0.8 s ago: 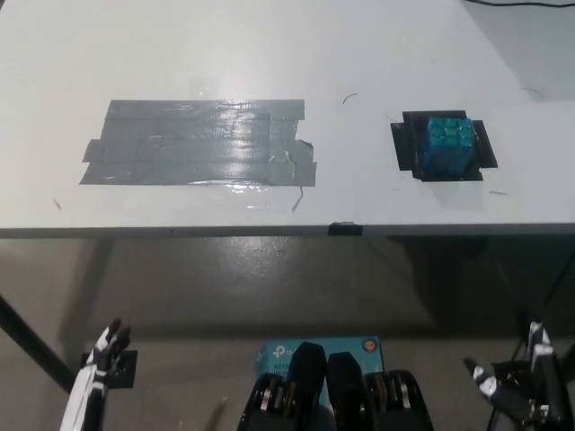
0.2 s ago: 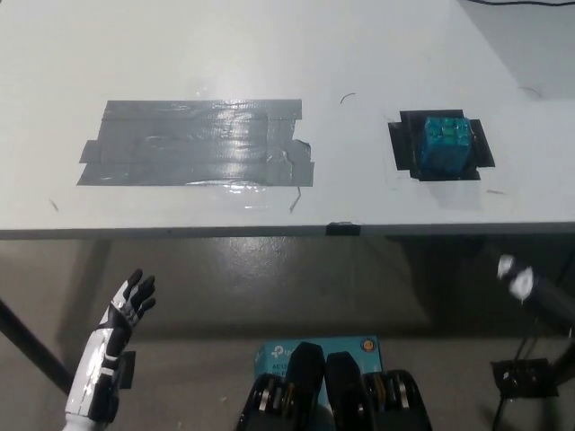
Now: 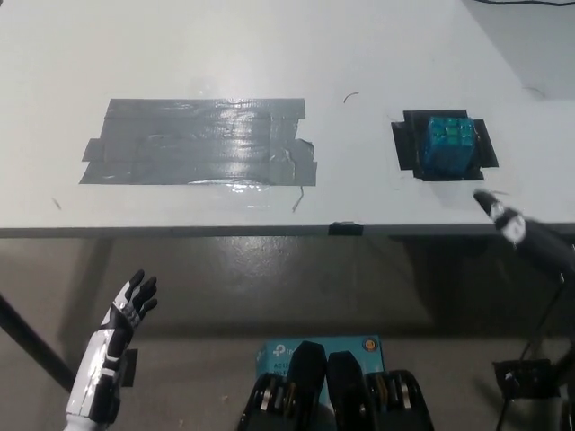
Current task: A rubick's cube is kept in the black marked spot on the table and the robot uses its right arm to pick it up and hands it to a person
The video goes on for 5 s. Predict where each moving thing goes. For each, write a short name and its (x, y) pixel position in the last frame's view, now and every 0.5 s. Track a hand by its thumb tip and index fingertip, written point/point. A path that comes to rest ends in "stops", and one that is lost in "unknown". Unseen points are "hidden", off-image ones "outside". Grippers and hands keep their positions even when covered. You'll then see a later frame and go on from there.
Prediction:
blue Rubik's cube: (448, 146) (448, 146) (448, 146) (448, 146) (450, 136) (451, 135) (447, 114) (440, 60) (393, 4) (363, 22) (356, 28)
left robot hand: (114, 306)/(142, 271) (119, 308)/(146, 273) (124, 308)/(152, 274) (128, 309)/(157, 275) (130, 307)/(159, 273) (130, 303)/(159, 268) (131, 302)/(160, 267) (132, 302)/(163, 268) (134, 299)/(164, 264) (136, 297)/(166, 262) (137, 291)/(168, 257)
right robot hand: (475, 193)/(573, 135) (435, 132)/(499, 44) (418, 168)/(467, 97) (416, 163)/(468, 97) (422, 142)/(457, 99) (424, 132)/(452, 103) (426, 110)/(460, 79) (432, 57)/(459, 28) (404, 4)/(433, 0) (361, 4)/(388, 0) (350, 14)/(372, 0)
human hand: outside outside outside outside outside outside outside (350, 24)/(376, 46) (333, 61)/(395, 92) (318, 15)/(393, 75) (330, 4)/(378, 64)

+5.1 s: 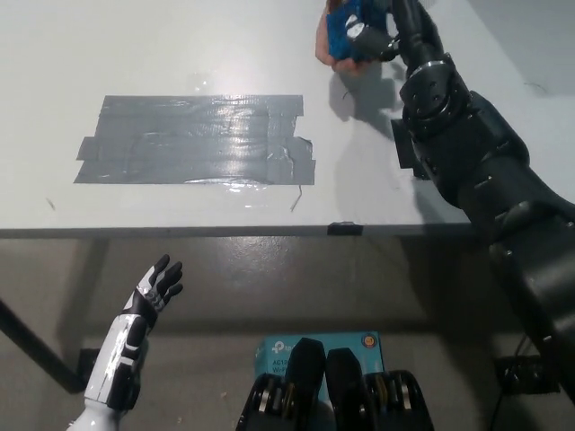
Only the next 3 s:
blue Rubik's cube: (356, 29) (311, 2) hidden hidden hidden hidden hidden
left robot hand: (137, 290)/(168, 256) (141, 287)/(172, 253) (142, 286)/(172, 252) (145, 283)/(175, 250) (147, 274)/(178, 242) (147, 268)/(178, 237) (138, 311)/(168, 277)
right robot hand: (349, 17)/(370, 0) (322, 56)/(363, 0) (323, 4)/(377, 0) (351, 127)/(388, 26) (414, 264)/(456, 181) (462, 309)/(525, 204) (465, 324)/(534, 235)
human hand: (333, 4)/(374, 62) (287, 0)/(318, 17) outside outside outside outside outside

